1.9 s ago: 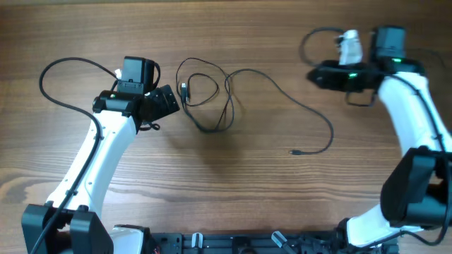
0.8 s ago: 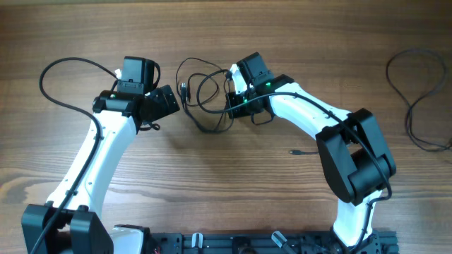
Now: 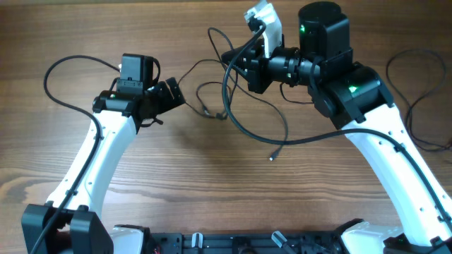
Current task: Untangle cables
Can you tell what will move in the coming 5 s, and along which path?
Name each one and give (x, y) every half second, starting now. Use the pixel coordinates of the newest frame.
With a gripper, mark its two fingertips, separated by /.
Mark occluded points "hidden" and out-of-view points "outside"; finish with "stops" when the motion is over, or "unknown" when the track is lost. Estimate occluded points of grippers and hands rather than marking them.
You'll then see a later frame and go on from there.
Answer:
thick black cable: (244, 90) (246, 86) (246, 85) (246, 85) (246, 84) (274, 76) (301, 67) (331, 73) (362, 101) (383, 112) (393, 104)
thin black cable: (207, 91) (210, 91) (210, 91) (211, 91) (211, 91) (201, 93) (192, 95) (182, 97) (174, 100) (179, 100) (195, 99)
robot's left gripper: (149, 106)/(180, 92) (197, 95)/(218, 81) (214, 82)/(224, 60) (227, 86)/(235, 64) (235, 88)/(240, 79) (220, 92)/(220, 92) (157, 101)/(157, 101) (144, 102)/(144, 102) (128, 103)/(128, 103) (142, 100)/(142, 100) (173, 102)/(173, 102)
robot's right gripper: (224, 58)/(224, 57) (232, 52)/(232, 52) (233, 51)/(233, 51) (229, 50)/(230, 50) (229, 48)/(229, 48) (236, 42)/(236, 41) (356, 21)/(356, 21) (437, 59)/(437, 60) outside outside outside

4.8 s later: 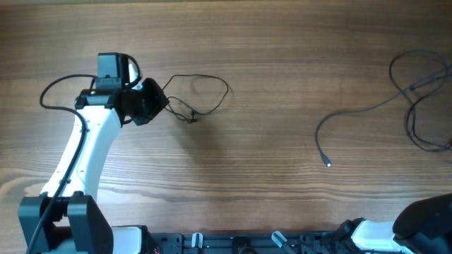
thick black cable: (385, 104) (404, 103) (412, 106) (419, 109) (399, 113) (390, 116) (392, 117) stops
thin black cable: (194, 99) (198, 99) (198, 99) (198, 99) (201, 96) (205, 97) (211, 102) (217, 107) stops
robot's left gripper: (169, 101)/(169, 101) (174, 103)/(174, 103) (174, 104)/(174, 104) (174, 105)/(174, 105) (175, 104)/(175, 104) (220, 93)/(221, 93) (185, 106)/(205, 99) (142, 114)/(164, 96) (139, 117)/(161, 98) stops
robot's right gripper: outside outside outside (436, 84)/(436, 84) (403, 68)/(422, 86) (345, 63)/(364, 73) (290, 76)/(310, 77) (234, 100)/(258, 101) (230, 116)/(254, 119) (229, 112)/(248, 117) (231, 114)/(250, 119)

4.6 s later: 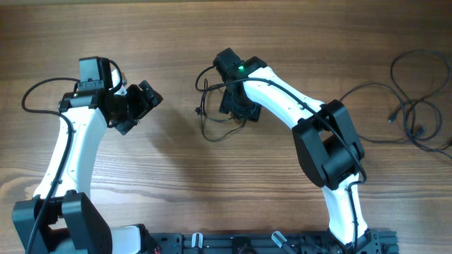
thin black cable: (218, 110) (216, 111) (219, 110) (245, 104) (296, 92) (305, 93) (292, 99) (289, 101) (288, 101) (285, 100) (285, 93)
robot's right gripper: (229, 112)/(248, 117) (232, 115)/(250, 120) (241, 117)/(241, 117) (291, 73)/(292, 73) (425, 70)/(426, 70) (342, 62)/(342, 62) (297, 87)/(297, 87) (298, 94)/(305, 95) (295, 95)/(308, 97) (295, 104)/(304, 107) (293, 106)/(294, 106)

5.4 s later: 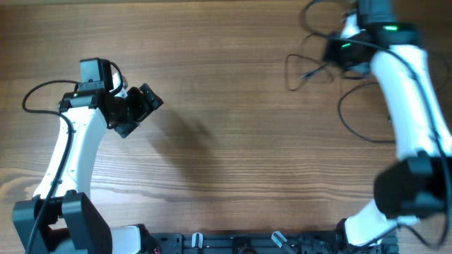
thin black cable: (309, 69) (330, 76) (351, 82) (371, 89) stops
robot's left gripper: (140, 122)/(162, 102) (140, 122)/(162, 102) (140, 122)/(162, 102) (139, 120)/(163, 98) (161, 110)/(194, 107) (139, 138)/(174, 131) (146, 127)/(183, 123) (134, 126)/(172, 121) (135, 126)/(173, 121) (138, 127)/(175, 122) (142, 131)/(178, 126)
robot's right gripper: (338, 54)/(338, 54) outside outside (440, 66)/outside (327, 61)/(355, 66) (305, 79)/(336, 83) (309, 98)/(346, 100) (313, 101)/(351, 103) (307, 105)/(342, 108) (317, 98)/(356, 99) (327, 112)/(368, 106)

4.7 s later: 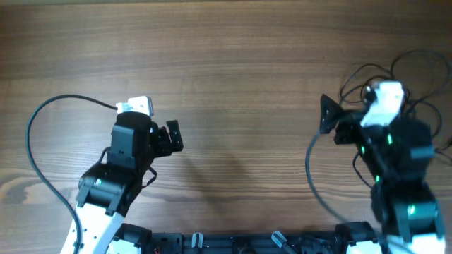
robot's left gripper: (139, 128)/(176, 123) (143, 132)/(179, 128) (144, 134)/(180, 129) (144, 134)/(180, 129) (144, 134)/(180, 129) (145, 134)/(180, 129) (144, 134)/(179, 129) (116, 141)/(151, 130) (114, 140)/(148, 132) (111, 130)/(146, 127) (122, 133)/(159, 135)
robot's right gripper: (324, 96)/(364, 95) (327, 119)/(368, 111) (327, 127)/(371, 118) (313, 134)/(351, 127) stops

